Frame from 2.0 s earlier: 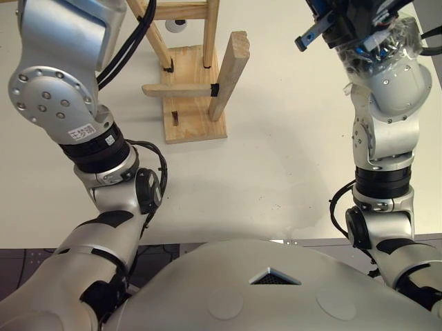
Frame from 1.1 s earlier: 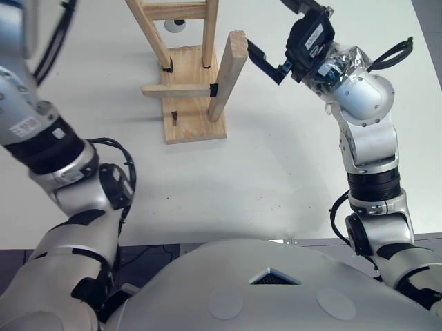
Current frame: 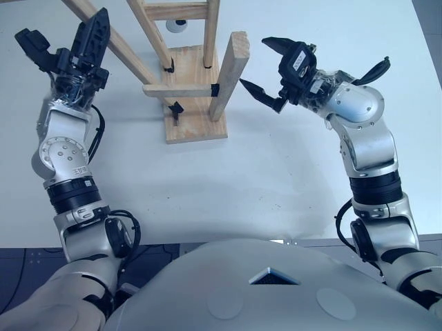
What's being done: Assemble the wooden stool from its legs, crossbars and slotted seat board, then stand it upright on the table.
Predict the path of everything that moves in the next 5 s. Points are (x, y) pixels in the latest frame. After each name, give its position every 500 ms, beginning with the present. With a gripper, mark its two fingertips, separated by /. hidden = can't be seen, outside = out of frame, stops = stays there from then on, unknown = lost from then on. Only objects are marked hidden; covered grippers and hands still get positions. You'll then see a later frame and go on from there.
wooden stool frame with slotted seat: (197, 72) (197, 73) (198, 73) (198, 73) (198, 73) (198, 73) (201, 71) (204, 69) stops
wooden leg marked 9: (119, 47) (126, 68) (133, 88) (127, 93) (113, 86) (104, 83) (113, 80) (121, 75) (128, 74) (134, 72) (145, 72)
left gripper: (105, 8)/(101, 19) (114, 51)/(109, 51) (123, 93)/(118, 83) (119, 106)/(114, 91) (105, 100)/(102, 83) (94, 96)/(93, 78) (103, 93)/(103, 75) (112, 89)/(113, 71) (117, 86)/(120, 68) (123, 83)/(126, 66) (133, 82)/(137, 66)
right gripper: (239, 79)/(262, 40) (239, 81)/(262, 44) (240, 84)/(262, 47) (238, 88)/(261, 52) (236, 92)/(260, 58) (235, 96)/(259, 63) (235, 97)/(259, 65) (234, 97)/(258, 65) (229, 97)/(252, 64) (223, 97)/(246, 63) (216, 98)/(238, 64)

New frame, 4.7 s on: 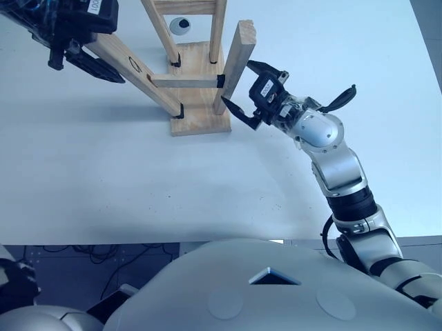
wooden stool frame with slotted seat: (202, 66) (208, 67) (208, 66) (207, 66) (206, 68) (227, 72) (236, 80) (236, 81) (235, 83) (232, 102) (236, 68)
wooden leg marked 9: (136, 71) (150, 73) (149, 70) (143, 64) (139, 65) (151, 38) (160, 32) (160, 32) (161, 31) (191, 40) (210, 47)
left gripper: (125, 82)/(129, 66) (138, 81)/(143, 66) (134, 76)/(132, 48) (126, 68)/(114, 26) (144, 63)/(125, 41) (168, 17)/(143, 13) (120, 16)/(88, 8) (182, 127)/(165, 106) (208, 125)/(193, 108) (193, 140)/(186, 128) (199, 79)/(193, 80)
right gripper: (221, 97)/(244, 63) (213, 98)/(235, 66) (211, 109)/(231, 71) (211, 122)/(229, 78) (209, 129)/(222, 84) (189, 144)/(197, 93) (236, 130)/(253, 83) (278, 106)/(297, 69) (261, 121)/(273, 90) (253, 153)/(262, 135) (253, 83)/(259, 85)

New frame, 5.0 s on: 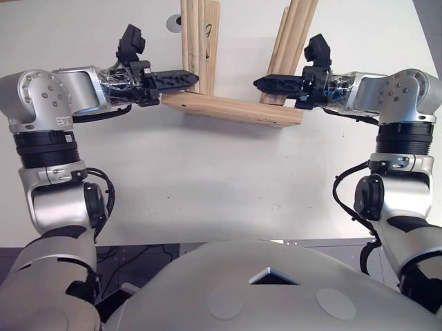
wooden stool frame with slotted seat: (236, 68) (244, 66) (243, 64) (242, 60) (230, 63) (228, 26) (235, 21) (243, 26) stops
wooden leg marked 9: (210, 47) (221, 61) (221, 59) (221, 56) (189, 50) hidden hidden (196, 15) (197, 18) stops
left gripper: (199, 79)/(193, 80) (157, 28)/(151, 33) (160, 86)/(146, 65) (188, 88)/(177, 68) (161, 80)/(155, 65) (147, 16)/(142, 13) (145, 17)/(137, 19) (145, 38)/(132, 43) (152, 64)/(146, 69) (158, 73)/(154, 78) (153, 76)/(150, 80)
right gripper: (253, 83)/(259, 85) (291, 55)/(297, 68) (300, 105)/(315, 90) (276, 119)/(286, 105) (286, 103)/(295, 92) (304, 20)/(310, 18) (334, 0)/(335, 1) (366, 0)/(363, 2) (348, 35)/(345, 41) (348, 43)/(344, 51) (347, 37)/(344, 46)

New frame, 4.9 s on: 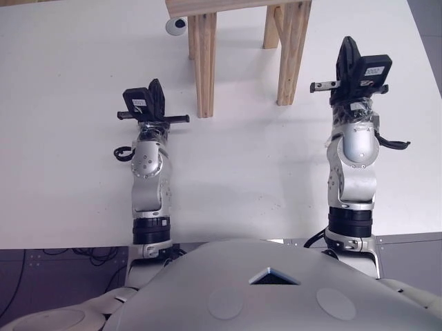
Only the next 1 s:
left gripper: (156, 79)/(153, 83) (139, 63)/(136, 68) (144, 72)/(141, 77)

